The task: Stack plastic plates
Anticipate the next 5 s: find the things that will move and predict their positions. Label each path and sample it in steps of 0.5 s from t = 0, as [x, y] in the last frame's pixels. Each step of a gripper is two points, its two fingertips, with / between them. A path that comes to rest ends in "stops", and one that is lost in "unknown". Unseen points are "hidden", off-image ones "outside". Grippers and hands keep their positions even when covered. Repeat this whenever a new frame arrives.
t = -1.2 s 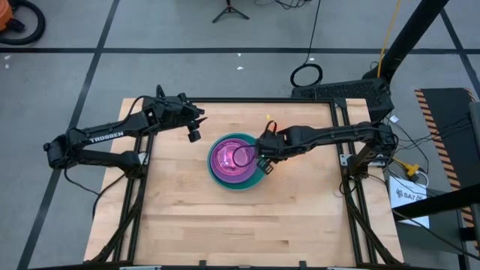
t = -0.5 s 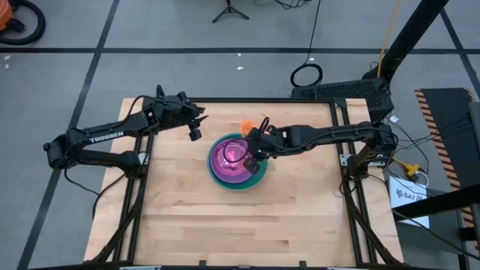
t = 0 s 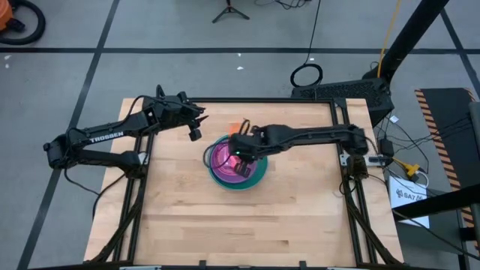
small orange plastic bowl: [238, 136] [234, 148] [230, 158] stops
robot's left gripper: [205, 109]/[208, 116] [204, 111]/[207, 117] [204, 111]/[207, 117] [204, 111]/[207, 117] [206, 115]/[208, 122] [197, 130]/[198, 137] [185, 143]/[185, 150] [181, 146]/[181, 153] [187, 149]/[187, 156] stops
robot's right gripper: [243, 153]/[243, 153] [245, 165]/[245, 165] [247, 174]/[247, 174] [246, 171]/[243, 168] [250, 161]/[248, 155] [262, 154]/[262, 147] [286, 146]/[288, 139] [304, 147]/[305, 140] [304, 153]/[305, 146] [300, 155]/[301, 148] [300, 156]/[301, 149]

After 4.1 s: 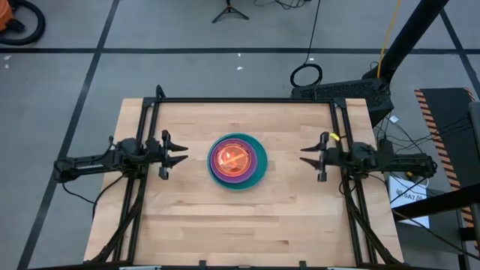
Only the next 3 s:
black tripod stand: [229, 11] [229, 11] [229, 11] [229, 11] [228, 10] [210, 8] [155, 17]

